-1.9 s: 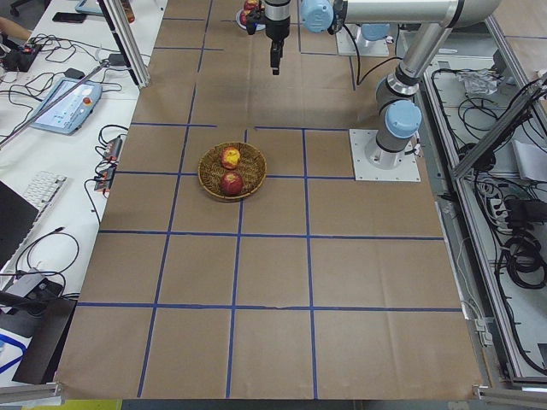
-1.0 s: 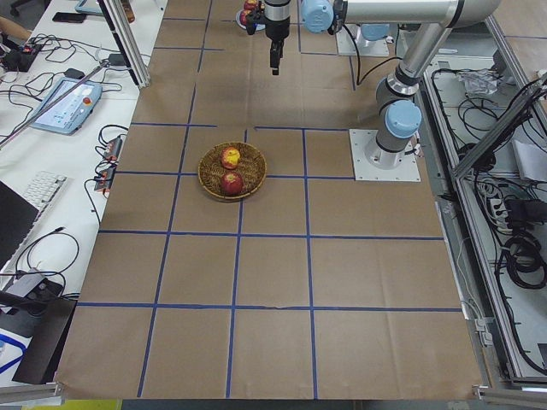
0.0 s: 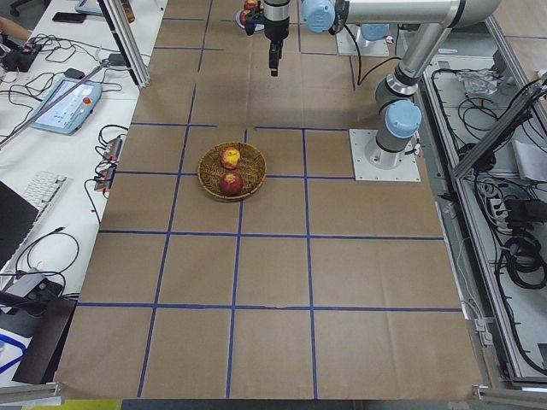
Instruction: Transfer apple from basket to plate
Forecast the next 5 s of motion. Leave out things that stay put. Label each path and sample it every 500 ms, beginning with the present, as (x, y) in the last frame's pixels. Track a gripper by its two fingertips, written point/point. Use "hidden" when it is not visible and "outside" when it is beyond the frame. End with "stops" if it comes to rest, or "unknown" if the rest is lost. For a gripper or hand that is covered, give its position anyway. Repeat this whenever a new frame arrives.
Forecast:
red-yellow apple: (230, 157) (230, 157) (230, 157) (230, 157) (230, 157) (230, 157) (230, 156) (232, 126) (238, 97) (245, 84) (248, 82)
robot's left gripper: (275, 76)/(278, 60) (260, 90)/(265, 74) (230, 129)/(237, 112) (222, 154)/(230, 137) (224, 162)/(232, 145) (229, 167)/(235, 150) (230, 166)/(234, 154) (225, 143)/(228, 132) (238, 104)/(239, 95) (246, 92)/(247, 84) (248, 89)/(249, 81)

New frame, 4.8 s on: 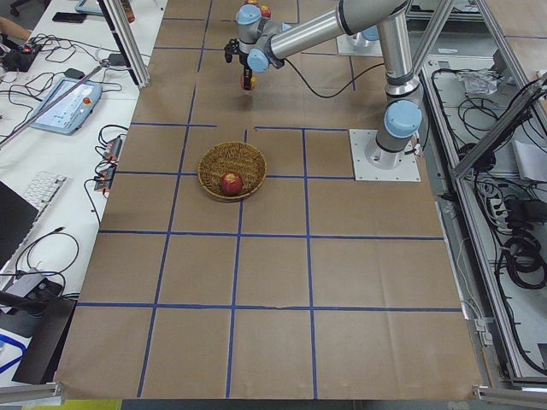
robot's left gripper: (248, 90)/(248, 82) (248, 88)/(249, 80) (248, 89)/(249, 81) (246, 87)/(247, 78) (247, 89)/(249, 79) (245, 84)/(247, 71) (244, 73)/(247, 59) (264, 62)/(266, 46) (275, 68)/(276, 52) (275, 76)/(277, 59) (271, 78)/(273, 61)
robot's right gripper: outside outside outside outside outside outside outside outside (248, 32)/(251, 20) (241, 69)/(244, 56) (243, 85)/(246, 73)

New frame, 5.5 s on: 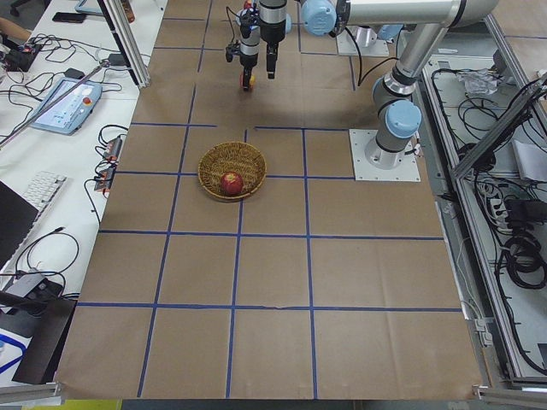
red-yellow apple: (247, 81) (245, 78) (245, 57) (247, 27) (250, 10) (251, 10) (251, 10) (251, 10) (251, 10) hidden hidden
robot's right gripper: (247, 90)/(249, 78) (245, 88)/(246, 80) (234, 70)/(236, 63) (233, 23)/(235, 16) outside (254, 7)/(254, 1) (253, 10)/(253, 4) (252, 9)/(252, 2) outside outside outside

